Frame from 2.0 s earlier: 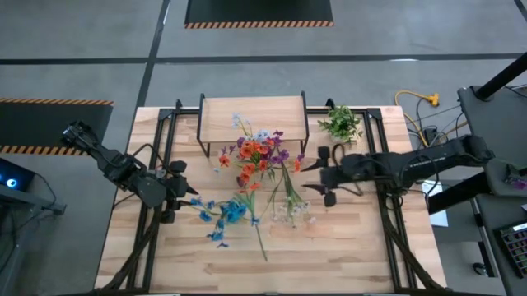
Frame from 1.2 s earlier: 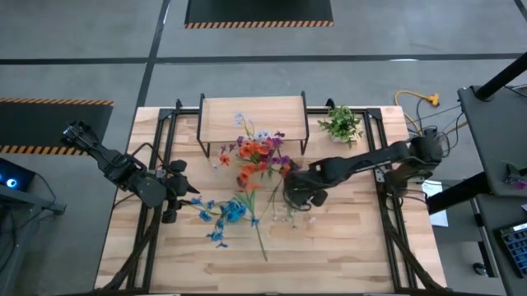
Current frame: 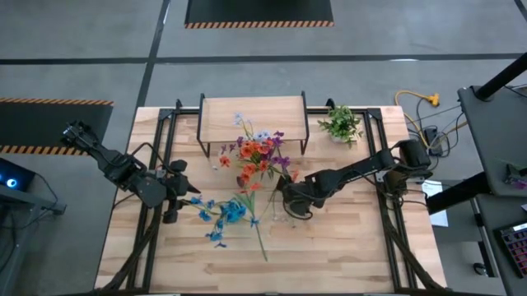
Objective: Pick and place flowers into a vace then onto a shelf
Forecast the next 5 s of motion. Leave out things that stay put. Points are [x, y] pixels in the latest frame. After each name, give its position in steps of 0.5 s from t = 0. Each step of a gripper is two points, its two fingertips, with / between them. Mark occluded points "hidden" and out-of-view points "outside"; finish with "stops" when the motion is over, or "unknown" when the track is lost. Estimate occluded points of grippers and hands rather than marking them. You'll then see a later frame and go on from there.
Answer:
white flower sprig: [290, 200] [290, 200] [289, 199] [288, 203] [292, 206] [299, 198] [300, 184] [286, 186] [271, 191] [264, 190] [258, 195]
robot's right gripper: [297, 195]/[287, 190] [295, 199]/[285, 196] [294, 200]/[291, 198] [285, 206]/[285, 206] [290, 207]/[290, 207] [296, 200]/[296, 200] [298, 192]/[298, 192] [285, 193]/[285, 193] [264, 205]/[264, 205] [255, 197]/[255, 197] [252, 201]/[252, 201]

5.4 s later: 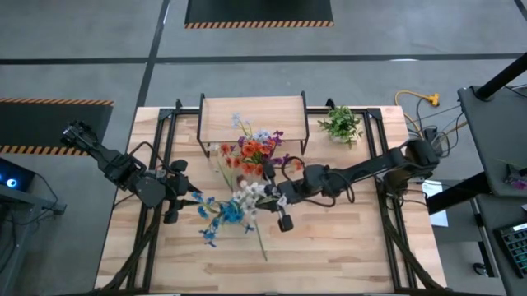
white flower sprig: [252, 199] [247, 204] [244, 203] [240, 199] [236, 197] [236, 195] [234, 197] stops
blue flower sprig: [220, 215] [219, 214] [217, 208] [214, 199] [212, 197] stops
robot's right gripper: [247, 205]/[247, 205] [244, 211]/[244, 211] [241, 209]/[241, 209] [238, 206]/[238, 206] [235, 202]/[235, 202] [234, 204]/[233, 199] [245, 206]/[242, 194] [264, 201]/[263, 188] [276, 206]/[274, 192] [270, 213]/[273, 201] [256, 215]/[262, 205]

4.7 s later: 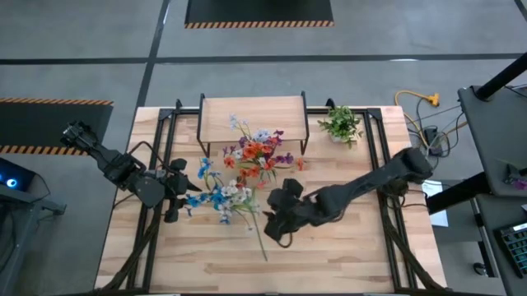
dark red tulip: [251, 211] [251, 211] [251, 211] [251, 211] [251, 211] [251, 211] [251, 211] [252, 211] [254, 211] [264, 214] [268, 214]
robot's left gripper: [201, 192]/[199, 200] [199, 184]/[199, 193] [203, 196]/[200, 204] [201, 193]/[198, 201] [200, 171]/[200, 179] [206, 173]/[205, 181] stops
robot's right gripper: [264, 212]/[269, 202] [254, 217]/[260, 206] [254, 217]/[260, 206] [255, 217]/[259, 206] [255, 217]/[259, 207] [255, 217]/[259, 207] [250, 223]/[255, 214] [248, 225]/[253, 218] [255, 226]/[258, 221] [275, 229]/[276, 224] [275, 230]/[277, 222]

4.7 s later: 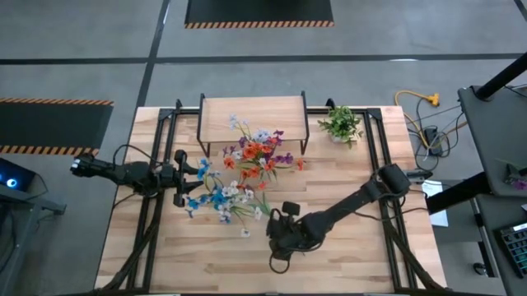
dark red tulip: [268, 215] [268, 214] [267, 214] [266, 219] [286, 230] [297, 216] [306, 210] [302, 187] [288, 178] [291, 172] [292, 171]
robot's right gripper: [274, 229]/[275, 225] [275, 230]/[278, 221] [279, 230]/[281, 224] [283, 229]/[283, 229] [297, 232]/[297, 232] [309, 224]/[309, 224] [322, 219]/[322, 219] [319, 199]/[319, 199] [303, 190]/[303, 190] [301, 180]/[301, 180] [297, 185]/[297, 185]

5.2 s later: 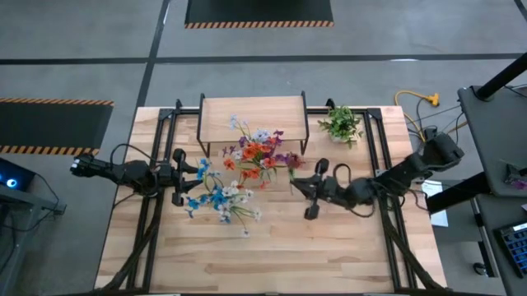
dark red tulip: [292, 172] [275, 169] [269, 165] [267, 163] [262, 165] [257, 167] [258, 168] [261, 169] stops
robot's right gripper: [291, 180]/[291, 180] [275, 170]/[275, 170] [267, 164]/[267, 164] [267, 160]/[267, 160] [263, 162]/[263, 162] [261, 168]/[261, 168] [262, 171]/[262, 171] [265, 174]/[265, 174] [266, 176]/[266, 174] [270, 182]/[272, 171] [289, 186]/[290, 175]

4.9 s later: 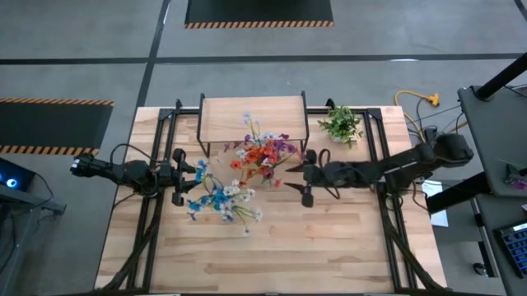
robot's right gripper: [283, 183]/[285, 172] [309, 183]/[310, 174] [323, 169]/[324, 166] [333, 163]/[333, 163] [328, 167]/[328, 167] [328, 166]/[328, 166] [328, 167]/[328, 167] [328, 167]/[328, 167] [328, 168]/[328, 167] [315, 173]/[318, 162] [291, 177]/[294, 163]

